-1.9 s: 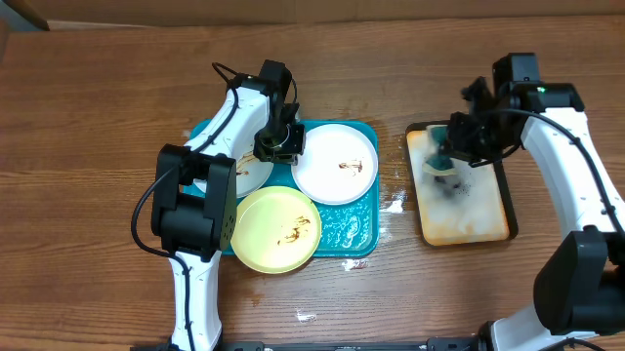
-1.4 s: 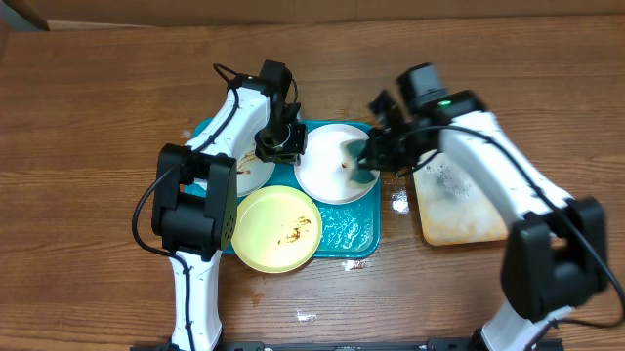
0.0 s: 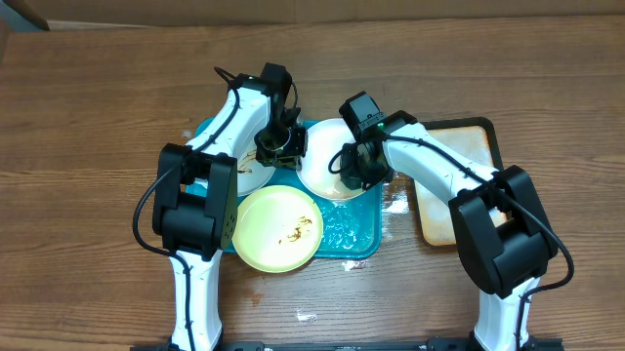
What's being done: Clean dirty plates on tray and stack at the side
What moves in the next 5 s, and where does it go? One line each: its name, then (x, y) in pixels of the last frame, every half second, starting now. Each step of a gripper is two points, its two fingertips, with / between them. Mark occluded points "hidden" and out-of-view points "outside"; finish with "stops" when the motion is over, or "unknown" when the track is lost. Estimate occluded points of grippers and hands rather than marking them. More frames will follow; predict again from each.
pale pink plate: (337, 160) (342, 170) (347, 180) (352, 178) (335, 175) (320, 172) (318, 170) (321, 170) (322, 170) (328, 174) (338, 174)
yellow plate: (277, 228) (274, 230) (271, 232) (271, 232) (266, 234) (259, 235) stops
green and yellow sponge: (353, 178) (343, 183) (333, 188) (372, 167) (364, 167) (336, 172) (333, 170) (342, 158) (317, 143) (314, 147) (324, 149)
robot's left gripper: (299, 168)/(300, 168) (299, 177)/(299, 177) (306, 182)/(307, 182) (309, 182)/(309, 182) (292, 178)/(292, 178) (275, 177)/(275, 177) (275, 177)/(275, 177) (280, 178)/(280, 178) (280, 178)/(280, 178) (290, 176)/(290, 176) (299, 174)/(299, 174)
robot's right gripper: (358, 175)/(358, 175) (363, 164)/(363, 164) (336, 184)/(336, 184) (383, 163)/(383, 163) (374, 166)/(374, 166) (334, 178)/(334, 178) (343, 168)/(343, 168) (347, 150)/(348, 150) (321, 147)/(321, 147) (308, 148)/(308, 148) (314, 149)/(314, 149)

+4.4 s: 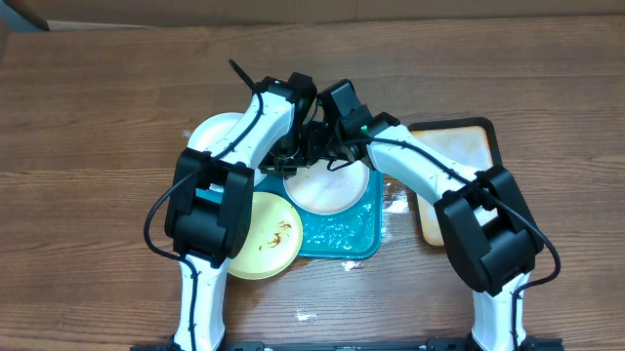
pale pink plate: (326, 174) (336, 174) (346, 174) (351, 174) (349, 175) (342, 171) (333, 166) (317, 160) (303, 142) (296, 144) (292, 131)
green and yellow sponge: (312, 146) (322, 148) (331, 150) (344, 151) (363, 150) (359, 134) (360, 117) (405, 119) (430, 124) (434, 131) (438, 137)
robot's left gripper: (286, 177)/(287, 177) (298, 174)/(298, 174) (312, 177)/(312, 177) (310, 180)/(310, 180) (307, 180)/(307, 180) (295, 176)/(295, 176) (295, 175)/(295, 175) (273, 158)/(273, 158) (270, 139)/(270, 139) (260, 134)/(260, 134) (232, 105)/(232, 105)
robot's right gripper: (307, 147)/(307, 147) (311, 148)/(311, 148) (337, 155)/(337, 155) (353, 152)/(353, 152) (376, 154)/(376, 154) (362, 164)/(362, 164) (361, 118)/(361, 118) (420, 120)/(420, 120) (435, 127)/(435, 127) (438, 132)/(438, 132) (440, 136)/(440, 136)

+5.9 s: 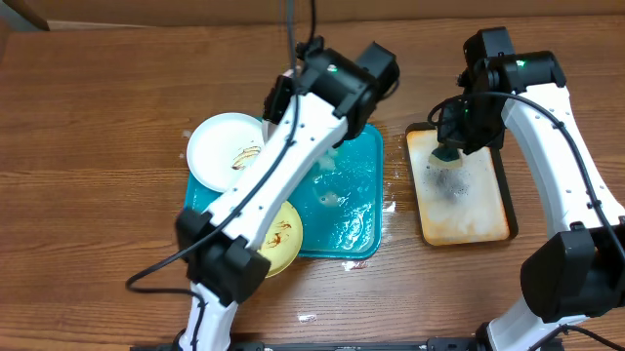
pale pink plate: (284, 109) (286, 105) (286, 100) (298, 118) (299, 118) (317, 137) (311, 106) (162, 97) (100, 167) (108, 184) (113, 189)
green and yellow sponge: (446, 149) (463, 158) (478, 161) (478, 161) (478, 161) (474, 163) (474, 167) (475, 171) (475, 173) stops
robot's left gripper: (268, 104)/(268, 104) (267, 97)/(267, 97) (267, 92)/(267, 92) (279, 107)/(279, 107) (281, 107)/(281, 107) (296, 136)/(296, 136) (261, 113)/(262, 113) (117, 127)/(117, 127) (65, 211)/(65, 211) (101, 230)/(101, 230) (92, 243)/(102, 207)
robot's right gripper: (451, 144)/(451, 144) (471, 150)/(471, 150) (485, 153)/(485, 153) (485, 154)/(485, 154) (485, 154)/(485, 154) (481, 154)/(481, 154) (481, 157)/(481, 157) (481, 161)/(481, 161) (482, 165)/(482, 165) stops

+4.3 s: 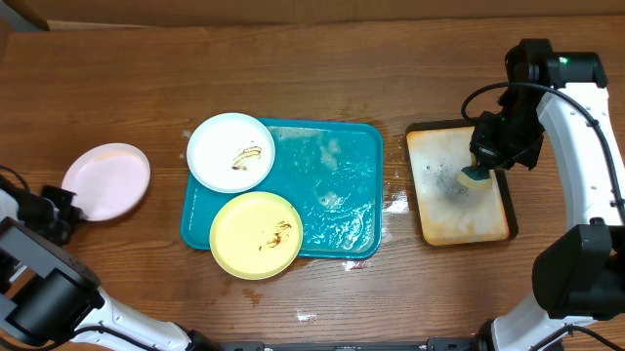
white plate: (230, 153) (230, 153) (230, 153) (230, 153) (232, 153) (240, 155) (278, 157) (295, 159) stops
green and yellow sponge: (476, 175) (476, 176) (475, 176) (474, 176) (473, 175) (473, 175) (447, 161) (356, 172) (306, 172) (300, 170) (317, 171)
robot's left gripper: (87, 220)/(87, 220) (97, 249)/(107, 213) (77, 185)/(99, 155) (186, 163)/(215, 157) (171, 162)/(205, 153) (200, 161)/(200, 161) (237, 158)/(237, 158) (254, 161)/(254, 161) (253, 162)/(253, 162) stops
robot's right gripper: (482, 166)/(482, 166) (482, 167)/(482, 167) (482, 165)/(482, 165) (479, 165)/(479, 165) (479, 166)/(479, 166) (479, 166)/(479, 166) (452, 157)/(452, 157) (348, 172)/(349, 171) (294, 176)/(294, 176) (307, 165)/(307, 165) (311, 168)/(311, 168)

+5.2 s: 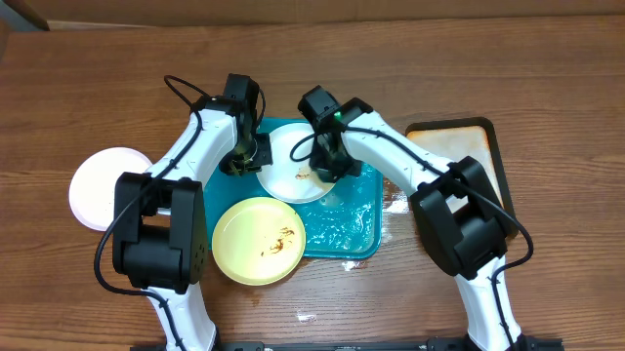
green and yellow sponge: (323, 171) (296, 164) (289, 174) (292, 179) (293, 174) (293, 169) (316, 169) (315, 165) (292, 158) (285, 171) (290, 184)
robot's right gripper: (336, 171)/(336, 171) (317, 157)/(317, 157) (286, 185)/(286, 185) (324, 173)/(324, 173) (299, 152)/(299, 152) (294, 162)/(294, 162) (309, 168)/(309, 168) (341, 164)/(341, 164) (295, 158)/(295, 158) (287, 172)/(287, 172) (300, 183)/(300, 183)

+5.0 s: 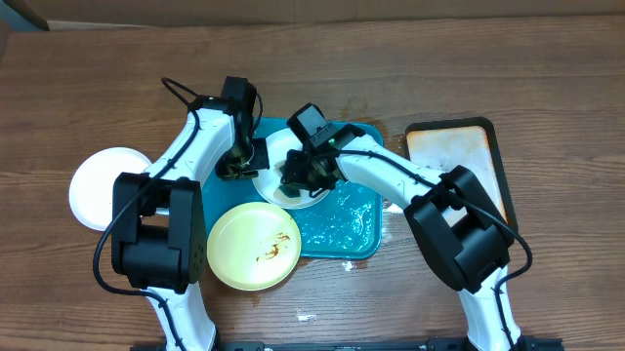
white plate: (294, 169) (295, 170) (295, 171) (295, 173) (295, 173) (295, 173) (302, 172) (306, 168) (279, 143) (239, 154) (212, 134)
yellow plate: (254, 247) (252, 247) (250, 247) (249, 248) (249, 248) (249, 248) (249, 248) (249, 235) stops
green and yellow sponge: (290, 184) (320, 168) (349, 152) (377, 141) (391, 147) (391, 149) (394, 151) (395, 151) (397, 150) (398, 153) (445, 153)
robot's left gripper: (251, 176)/(251, 176) (257, 177)/(257, 177) (255, 178)/(255, 178) (251, 174)/(251, 174) (236, 129)/(243, 128) (238, 162)/(266, 159) (264, 175)/(267, 175) (264, 172)/(264, 172) (233, 148)/(233, 148) (200, 150)/(200, 150) (179, 127)/(179, 127)
robot's right gripper: (300, 183)/(300, 183) (341, 167)/(341, 167) (356, 141)/(356, 141) (385, 129)/(385, 129) (397, 135)/(397, 135) (398, 137)/(398, 137) (401, 139)/(401, 139) (403, 138)/(403, 138) (406, 138)/(406, 138) (406, 141)/(406, 141) (450, 145)/(450, 145)

